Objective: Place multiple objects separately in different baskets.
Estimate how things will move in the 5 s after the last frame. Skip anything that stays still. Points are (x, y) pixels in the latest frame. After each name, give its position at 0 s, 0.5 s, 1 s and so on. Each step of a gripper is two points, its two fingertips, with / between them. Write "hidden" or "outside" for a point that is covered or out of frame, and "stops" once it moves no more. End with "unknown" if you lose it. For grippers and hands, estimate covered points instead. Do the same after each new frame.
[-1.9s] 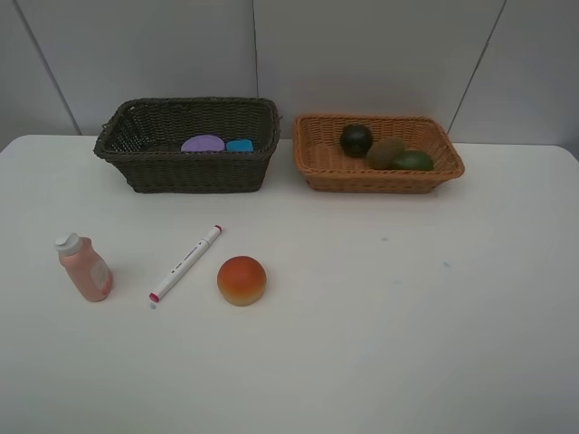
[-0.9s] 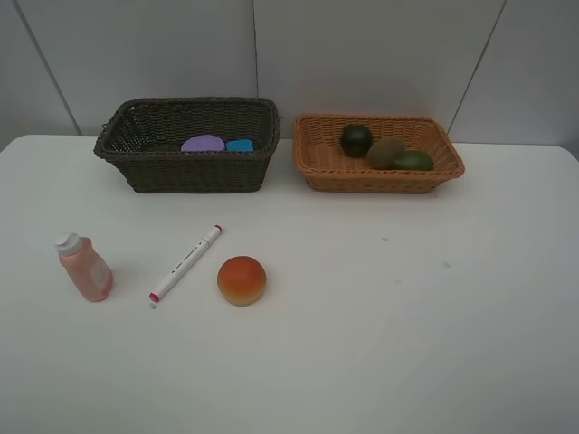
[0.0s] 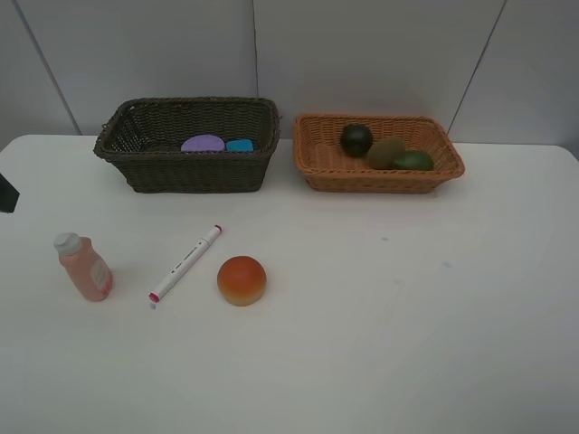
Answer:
pink bottle with white cap: (85, 268) (85, 268) (85, 268) (85, 268) (85, 268) (87, 269) (84, 266) (74, 254) (68, 179) (89, 108) (117, 96)
black robot gripper: (0, 212)/(13, 212) (1, 230)/(63, 230) (29, 246)/(94, 245) (46, 261)/(111, 260) (53, 270)/(113, 269) (64, 270)/(104, 269) (64, 266)/(97, 266) (54, 252)/(89, 254) (47, 175)/(83, 179) (68, 100)/(102, 108) (99, 88)/(129, 97)

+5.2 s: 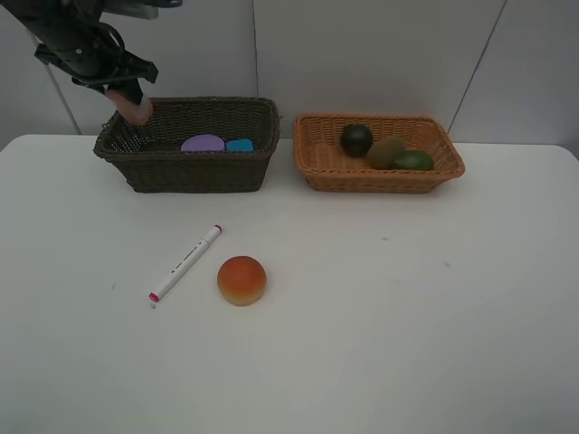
pink bottle with white cap: (128, 102) (140, 124) (143, 127) (156, 135) (155, 134) (155, 134) (155, 134) (155, 134) (155, 134) (155, 134) hidden
black robot gripper: (111, 96)/(138, 104) (124, 119)/(149, 125) (126, 121)/(151, 128) (118, 124)/(164, 130) (115, 125)/(163, 133) (107, 104)/(158, 114) (122, 108)/(175, 120) (144, 162)/(195, 176) (150, 217)/(200, 236) (157, 250)/(204, 268) (160, 250)/(205, 268)

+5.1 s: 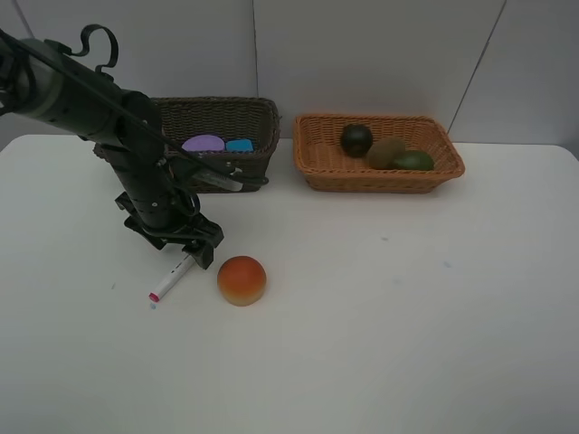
white marker with red ends: (185, 263) (185, 263) (184, 262) (183, 260) (180, 260) (177, 242) (174, 208) (175, 148) (160, 95) (173, 90) (192, 111)
black robot gripper: (160, 250)/(205, 269) (160, 256)/(204, 276) (168, 257)/(199, 272) (175, 259)/(193, 268) (178, 260)/(189, 266) (175, 243)/(186, 249) (172, 209)/(183, 215) (174, 149)/(184, 155) (168, 103)/(179, 108) (185, 109)/(194, 114) (198, 131)/(207, 138)

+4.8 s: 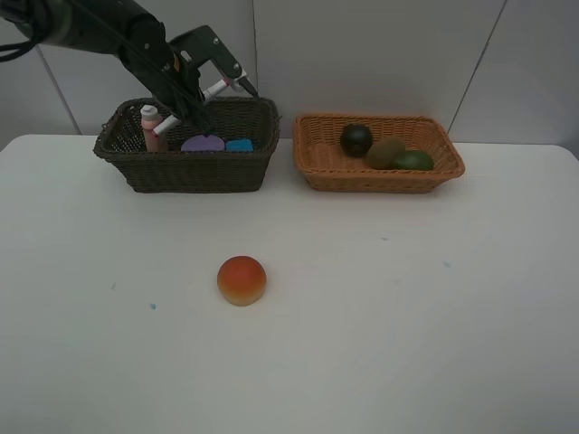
white marker with red ends: (192, 107) (192, 117) (193, 128) (192, 135) (191, 142) (190, 146) (190, 146) hidden hidden hidden hidden
black robot gripper: (198, 129)/(207, 136) (198, 134)/(208, 140) (198, 138)/(209, 145) (196, 136)/(210, 138) (192, 131)/(211, 127) (192, 123)/(213, 117) (196, 106)/(218, 112) (198, 149)/(229, 164) (199, 198)/(242, 222) (202, 238)/(251, 268) (206, 259)/(253, 289)

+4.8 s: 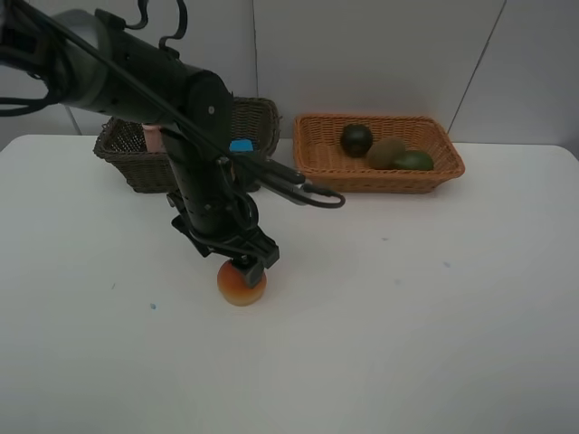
orange-red peach: (242, 280) (242, 280) (242, 280) (245, 281) (245, 281) (247, 278) (265, 240) (288, 193) (309, 158) (324, 143) (340, 128)
black robot gripper: (205, 257)/(252, 287) (209, 265)/(255, 294) (213, 277)/(258, 306) (221, 277)/(260, 300) (223, 277)/(261, 298) (224, 273)/(263, 295) (242, 236)/(282, 256) (263, 191)/(306, 208) (283, 158)/(327, 173) (302, 143)/(342, 155) (321, 128)/(358, 137)

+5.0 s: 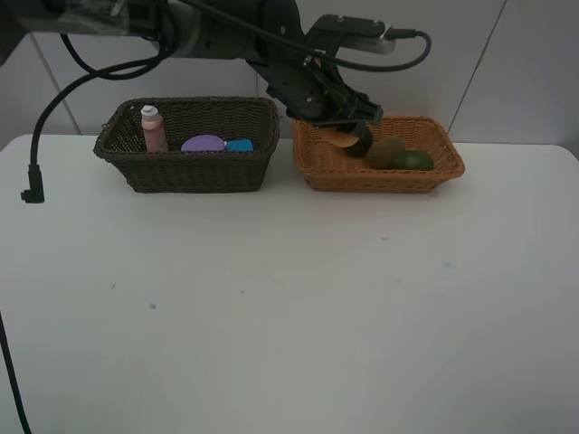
orange-red peach: (340, 128) (339, 130) (337, 133) (336, 136) (334, 149) (333, 156) stops
black robot gripper: (321, 128)/(358, 137) (322, 133)/(358, 142) (323, 138)/(357, 148) (324, 143)/(356, 153) (318, 142)/(359, 154) (313, 136)/(357, 149) (307, 118)/(350, 133) (301, 101)/(342, 117) (203, 157)/(263, 160) (102, 215)/(181, 205) (41, 250)/(132, 231)

